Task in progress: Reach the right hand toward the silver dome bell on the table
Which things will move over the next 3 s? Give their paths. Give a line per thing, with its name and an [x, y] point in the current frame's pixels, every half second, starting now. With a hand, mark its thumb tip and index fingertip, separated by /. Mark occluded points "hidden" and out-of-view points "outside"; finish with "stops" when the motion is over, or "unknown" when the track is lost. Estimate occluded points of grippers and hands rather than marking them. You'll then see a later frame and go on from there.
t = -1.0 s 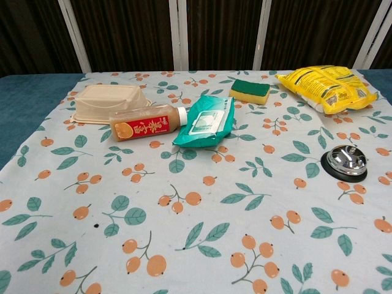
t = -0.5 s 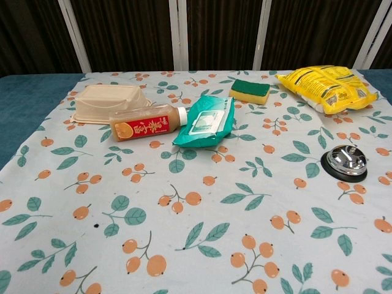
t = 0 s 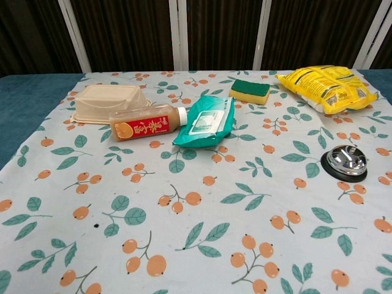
five-fingered robot hand: outside [391, 105]/[382, 79] [366, 124]/[334, 104] [347, 140]/[310, 122] [333, 150]/[297, 132] [335, 137]/[298, 118] [365, 98]/[317, 75]

